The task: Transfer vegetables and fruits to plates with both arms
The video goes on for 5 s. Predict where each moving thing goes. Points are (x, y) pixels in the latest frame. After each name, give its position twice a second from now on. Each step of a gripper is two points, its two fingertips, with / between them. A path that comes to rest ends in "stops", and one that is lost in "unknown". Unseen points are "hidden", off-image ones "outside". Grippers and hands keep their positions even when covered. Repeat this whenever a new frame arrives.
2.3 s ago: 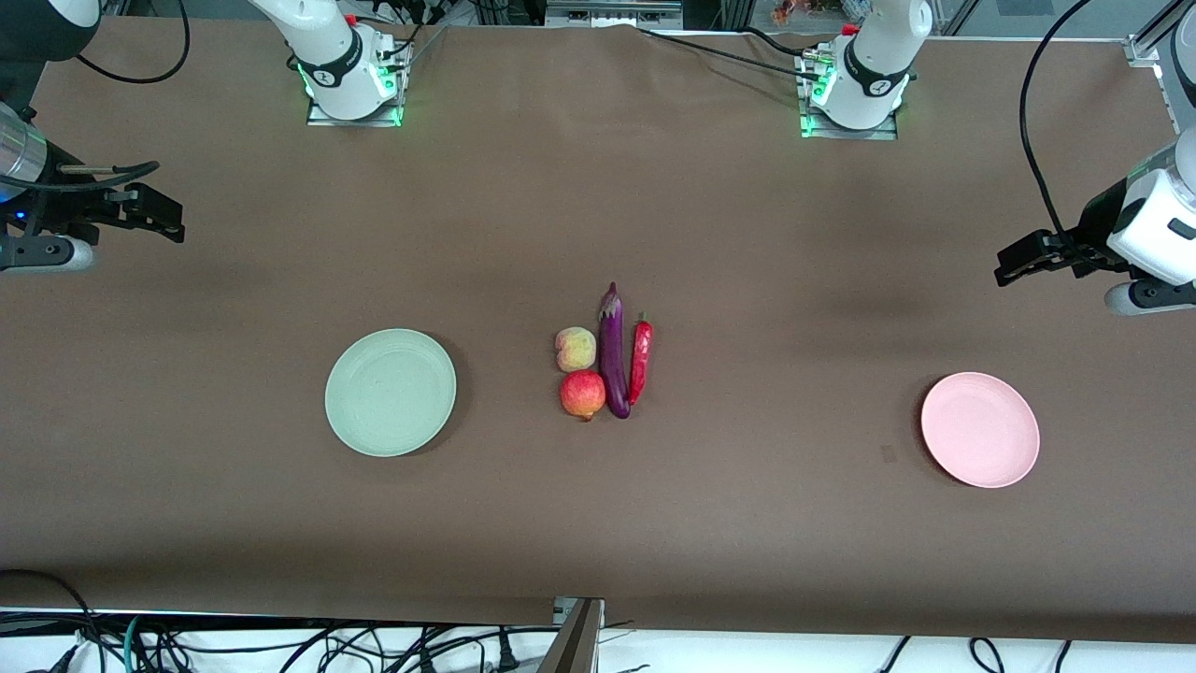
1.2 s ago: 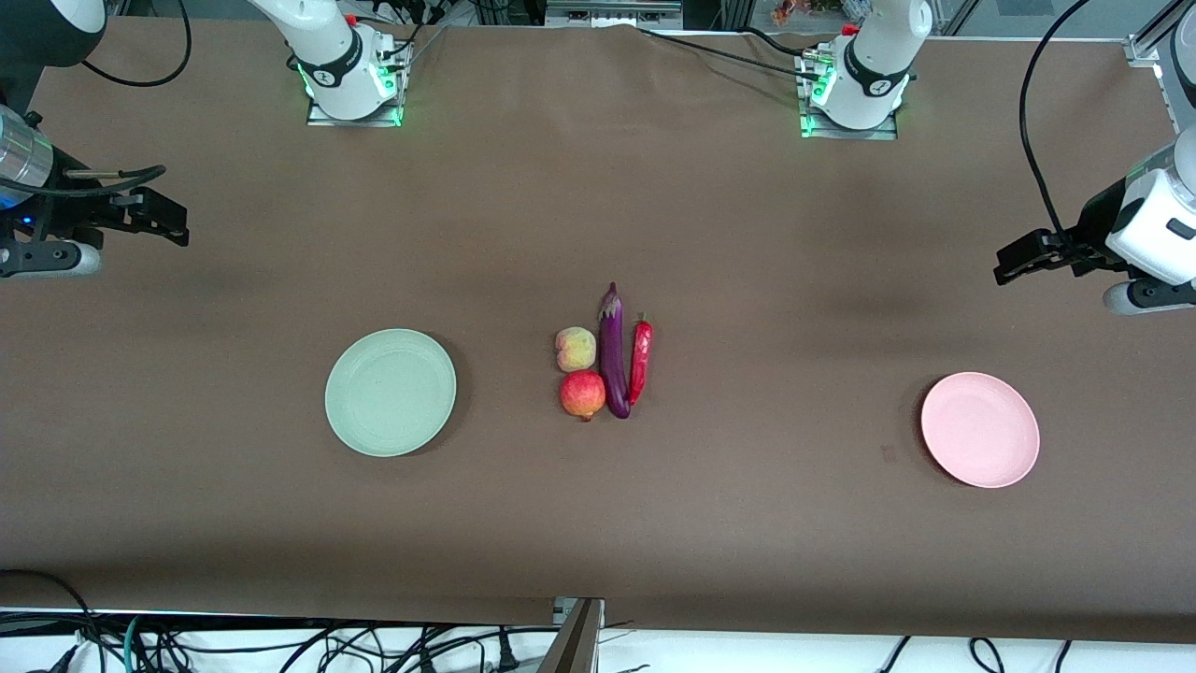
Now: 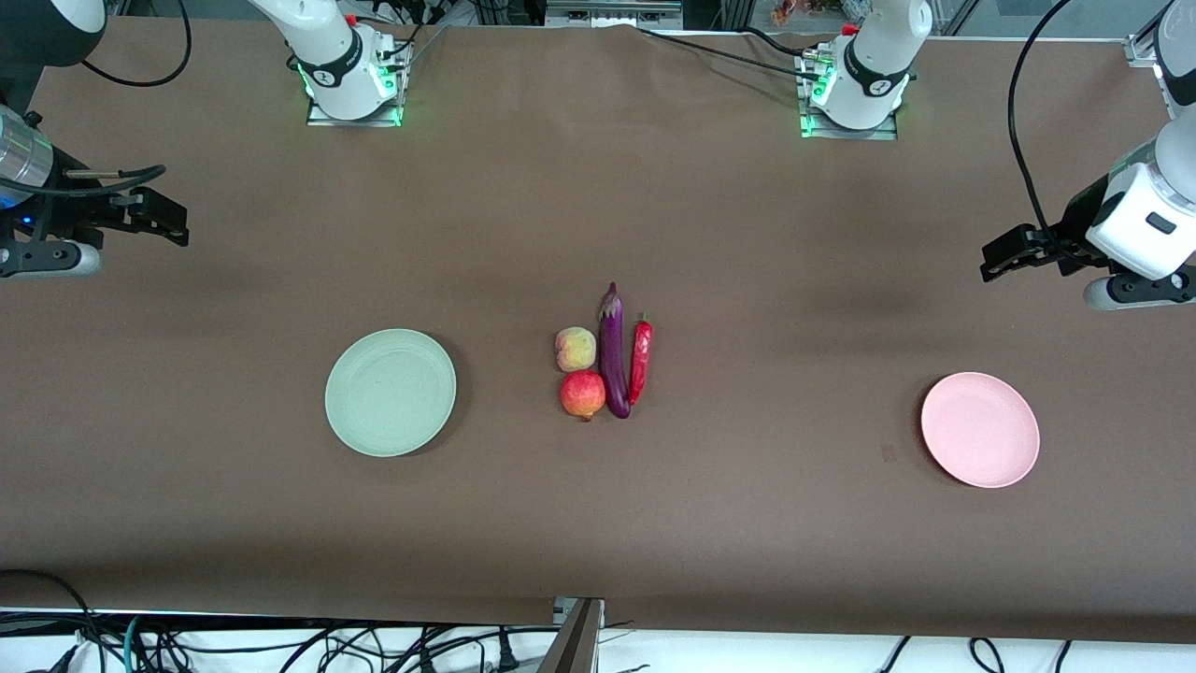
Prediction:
robot's left gripper: (986, 274)/(1057, 268) (985, 274)/(1057, 268) (953, 265)/(1029, 265) (929, 280)/(1000, 282) (908, 286)/(976, 289) (896, 299)/(957, 301) (735, 317)/(792, 316) (649, 346)/(699, 345) (642, 354)/(691, 354) (629, 355)/(677, 354) (638, 359)/(668, 358)
robot's right gripper: (106, 243)/(183, 240) (105, 243)/(183, 240) (104, 243)/(182, 240) (104, 243)/(182, 239) (105, 243)/(182, 239) (102, 250)/(180, 246) (114, 256)/(190, 251) (144, 276)/(215, 270) (223, 310)/(288, 302) (312, 342)/(369, 338) (352, 342)/(409, 340)

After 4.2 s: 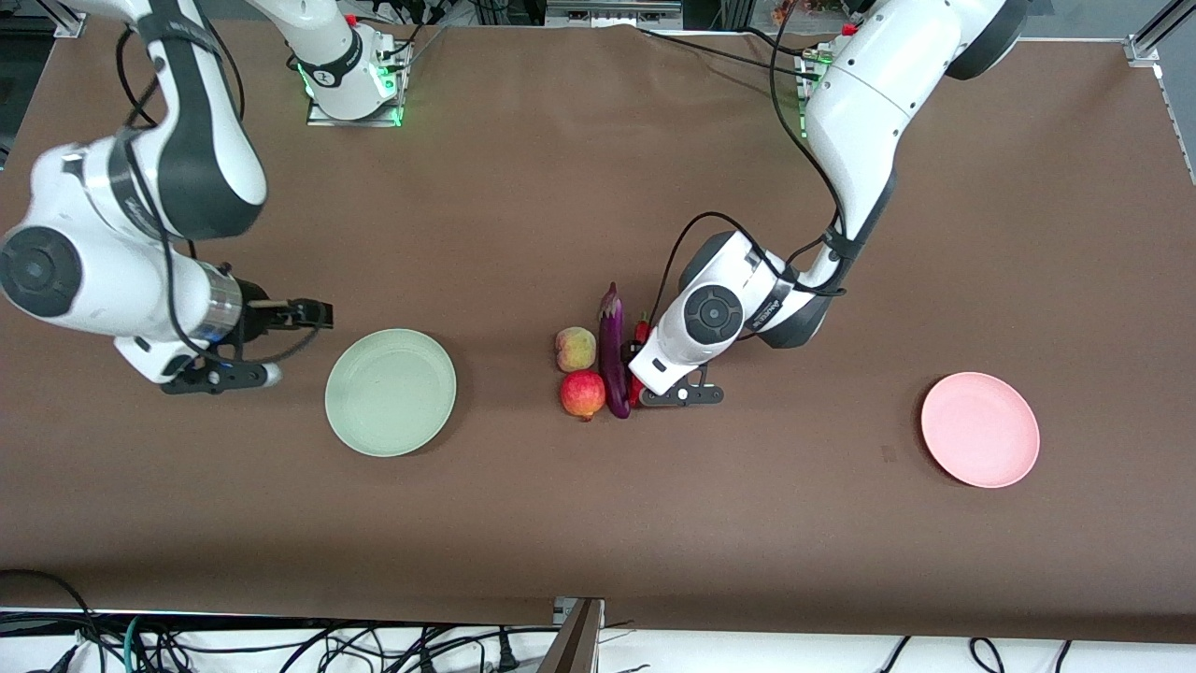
red chili pepper: (641, 361) hidden hidden hidden hidden (1002, 417) (972, 417) stops
yellow-pink peach: (576, 348) (576, 348) (576, 348) (576, 348) (576, 348) (576, 348) (576, 348) (576, 348) (548, 352) (424, 390) (361, 400)
robot's left gripper: (634, 357)/(682, 356) (626, 352)/(672, 351) (654, 368)/(669, 368) (761, 412)/(775, 416) (953, 415)/(967, 422) (996, 413)/(1009, 421) (982, 409)/(1012, 429) (936, 404)/(980, 438) (768, 375)/(813, 396) (617, 344)/(666, 350) (593, 336)/(639, 340)
robot's right gripper: (270, 329)/(329, 324) (337, 343)/(393, 340) (372, 342)/(428, 341) (461, 335)/(515, 339) (538, 332)/(587, 342) (555, 337)/(604, 343) (549, 344)/(598, 349) (558, 351)/(594, 354) (537, 352)/(575, 356) (396, 385)/(438, 385) (338, 398)/(378, 397)

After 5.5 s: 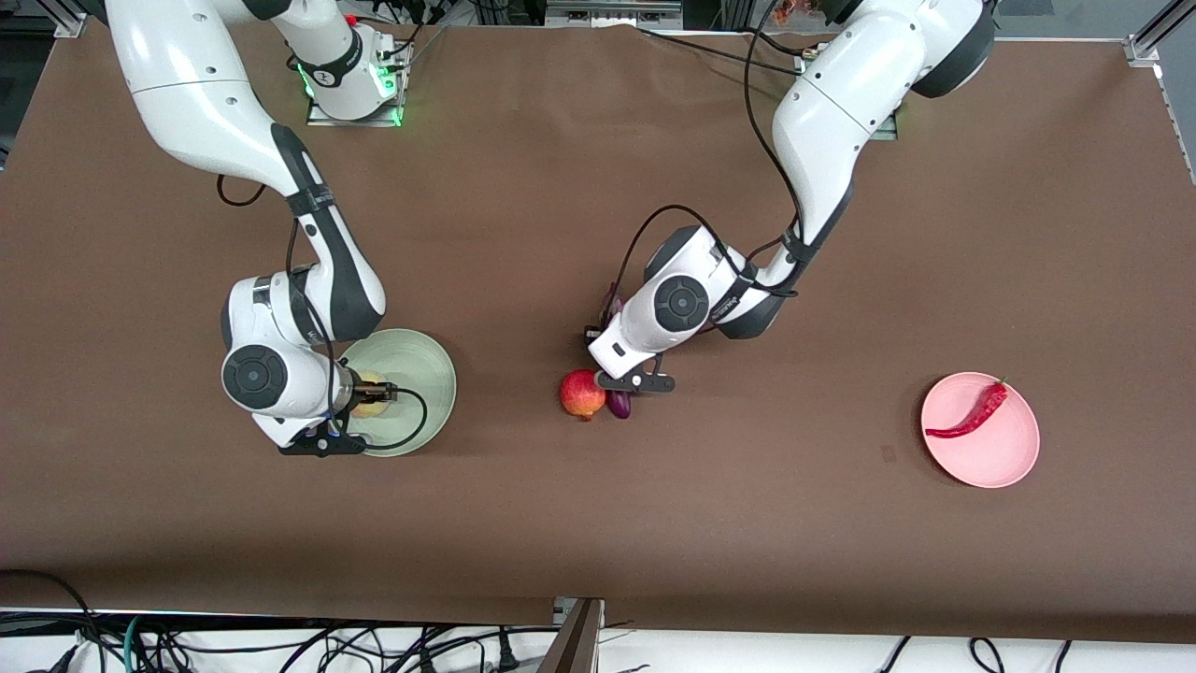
purple eggplant: (613, 353) (710, 385) (869, 409) (956, 416) stops
red pomegranate: (583, 393) (583, 393) (583, 393) (583, 393) (583, 393) (582, 393) (576, 395) (544, 398) (440, 390) (417, 384) (408, 383)
robot's left gripper: (597, 345)/(623, 347) (664, 372)/(683, 373) (873, 402)/(889, 409) (959, 393)/(974, 404) (954, 403)/(972, 420) (969, 395)/(1008, 431) (1021, 356)/(1075, 386) (1059, 210)/(1142, 219) (998, 221)/(1072, 224) stops
robot's right gripper: (346, 396)/(384, 396) (340, 396)/(388, 396) (400, 391)/(453, 390) (522, 382)/(572, 387) (555, 389)/(603, 391) (556, 398)/(604, 398) (559, 401)/(599, 401) (521, 400)/(563, 404) (402, 393)/(448, 393) (379, 384)/(423, 384) (385, 389)/(428, 390)

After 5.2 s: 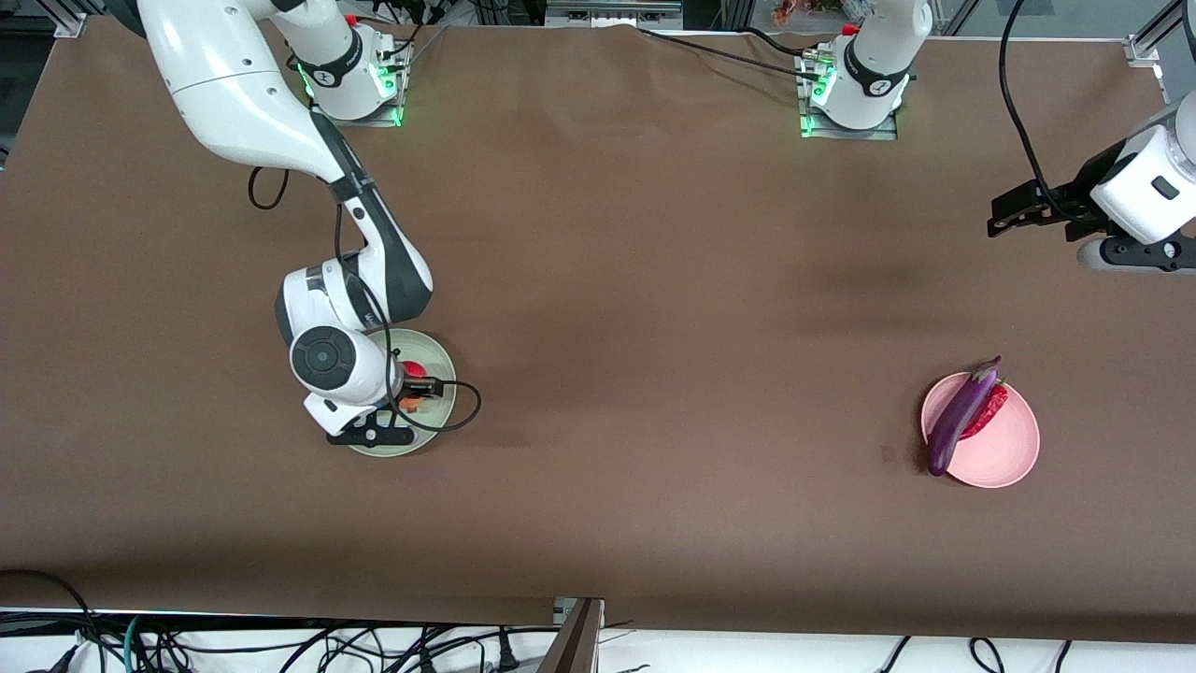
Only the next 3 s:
robot's left gripper: (992, 229)/(1064, 233) (977, 229)/(1049, 234) (984, 226)/(1056, 230) (999, 228)/(1073, 231) (1002, 235)/(1075, 237) (1003, 247)/(1077, 249) (1002, 252)/(1075, 255)
robot's right gripper: (380, 392)/(427, 393) (319, 392)/(377, 391) (202, 337)/(270, 330) (146, 242)/(222, 236) (100, 195)/(182, 191) (112, 198)/(190, 194) (121, 206)/(198, 203)

